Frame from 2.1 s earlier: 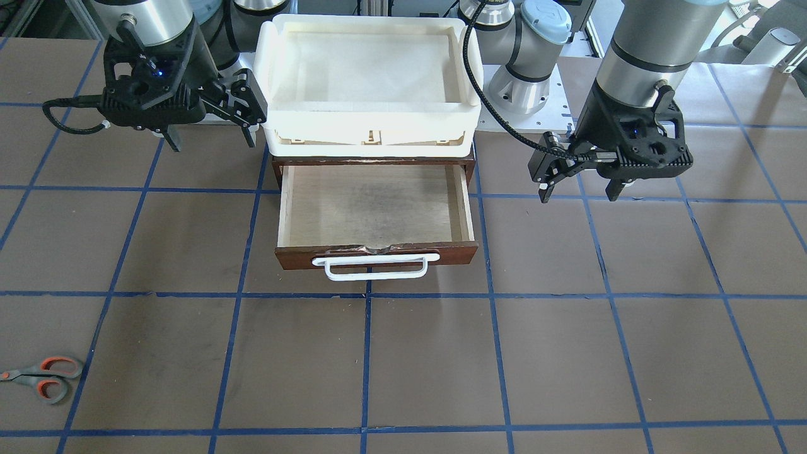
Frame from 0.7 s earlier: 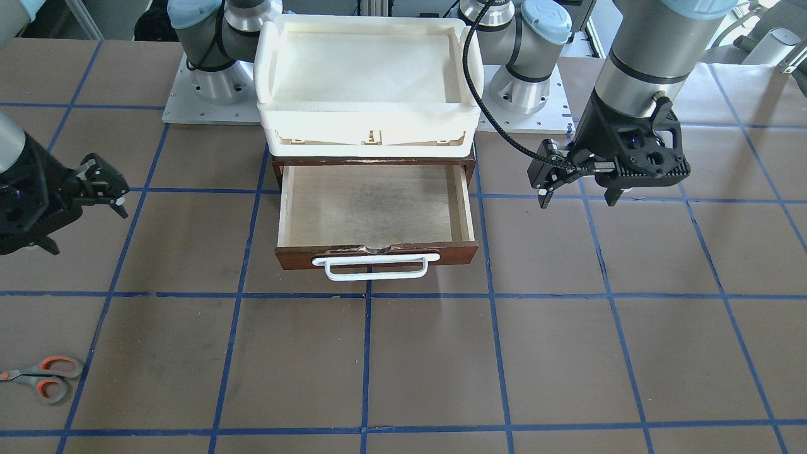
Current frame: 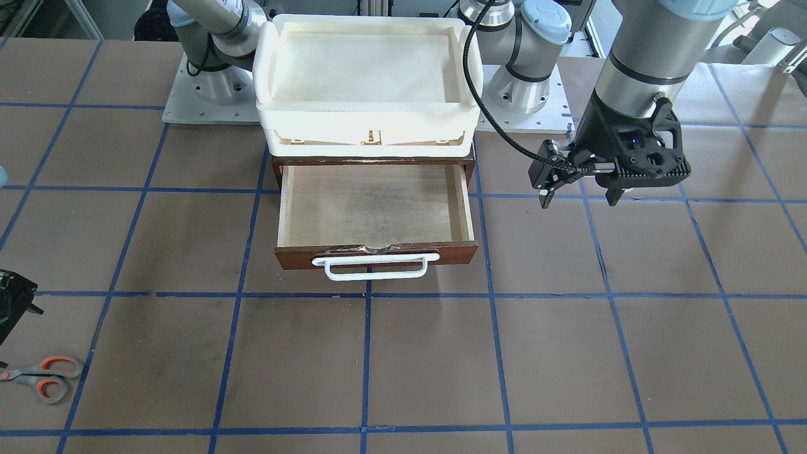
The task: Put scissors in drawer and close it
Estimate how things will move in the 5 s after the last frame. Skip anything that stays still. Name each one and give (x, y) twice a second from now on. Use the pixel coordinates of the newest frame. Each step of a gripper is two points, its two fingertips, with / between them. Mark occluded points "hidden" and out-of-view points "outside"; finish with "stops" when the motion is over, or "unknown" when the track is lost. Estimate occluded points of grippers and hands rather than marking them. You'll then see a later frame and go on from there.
scissors with orange and grey handles: (25, 377) (25, 377) (25, 377) (25, 377) (24, 373) (24, 370) (23, 366) (19, 364) (15, 362) hidden hidden
robot's right gripper: (76, 304)/(51, 349) (85, 317)/(73, 361) (83, 322)/(73, 365) (78, 323)/(68, 365) (78, 323)/(68, 365) (81, 328)/(72, 367) (81, 337)/(75, 361) (67, 350)/(65, 354) (65, 348)/(63, 357) (55, 351)/(53, 357) (24, 325)/(20, 332)

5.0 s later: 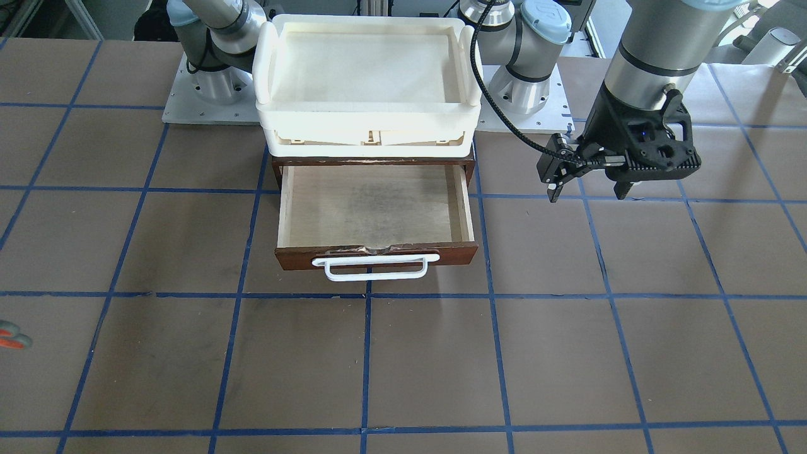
scissors with orange and grey handles: hidden hidden hidden (354, 183) (364, 195) (374, 207) (382, 217) stops
robot's left gripper: (618, 188)/(556, 192) (618, 188)/(556, 192) (618, 187)/(556, 192) (618, 187)/(556, 192) (620, 187)/(557, 191) (625, 189)/(562, 195) (630, 191)/(567, 197) (630, 182)/(566, 188) (630, 174)/(566, 181) (625, 160)/(561, 166) (620, 160)/(557, 165)
robot's right gripper: (23, 329)/(19, 336) (135, 284)/(130, 291) (289, 221)/(285, 228) (352, 178)/(350, 184) (380, 188)/(378, 193) (387, 200)/(386, 205) (387, 207)/(386, 212) stops

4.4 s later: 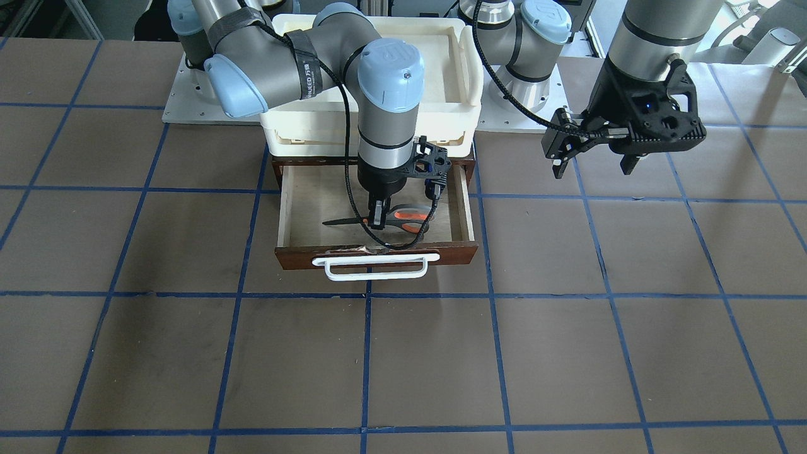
robot's left gripper: (626, 164)/(562, 169) (620, 160)/(558, 165) (614, 153)/(552, 157) (612, 150)/(551, 154) (611, 157)/(551, 161) (597, 188)/(537, 193) (536, 223)/(479, 230) (482, 251)/(427, 259) (455, 271)/(404, 281) (447, 278)/(398, 288) (440, 271)/(393, 281)
robot's right gripper: (388, 209)/(387, 214) (389, 207)/(388, 215) (391, 189)/(385, 227) (387, 188)/(379, 230) (331, 185)/(306, 234) (239, 163)/(175, 194) (205, 160)/(134, 165) (195, 147)/(127, 149) stops

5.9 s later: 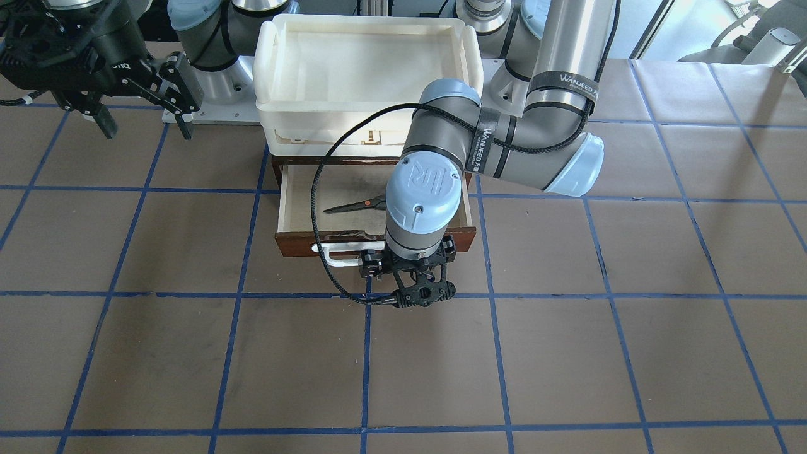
wooden drawer with white handle: (376, 208) (376, 197) (375, 189) (375, 183) (375, 177) stops
robot's left gripper: (438, 250)/(391, 259) (441, 233)/(394, 242) (440, 214)/(394, 224) (441, 200)/(395, 209) (442, 190)/(396, 200) (443, 183)/(399, 193) (444, 183)/(399, 193) (445, 180)/(401, 190) (446, 180)/(401, 190) (458, 209)/(408, 216) (521, 233)/(463, 234)

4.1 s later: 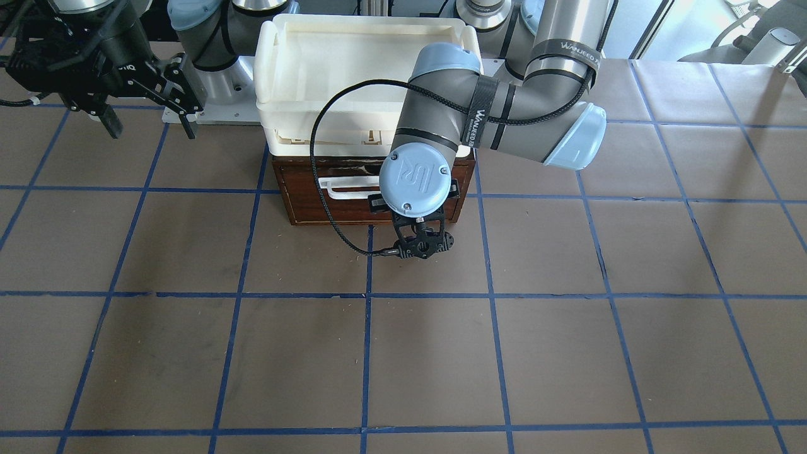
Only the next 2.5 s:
robot's left gripper: (446, 183)/(401, 193) (469, 219)/(417, 226) (547, 233)/(487, 232) (625, 212)/(558, 206) (633, 185)/(566, 181) (628, 174)/(563, 171)

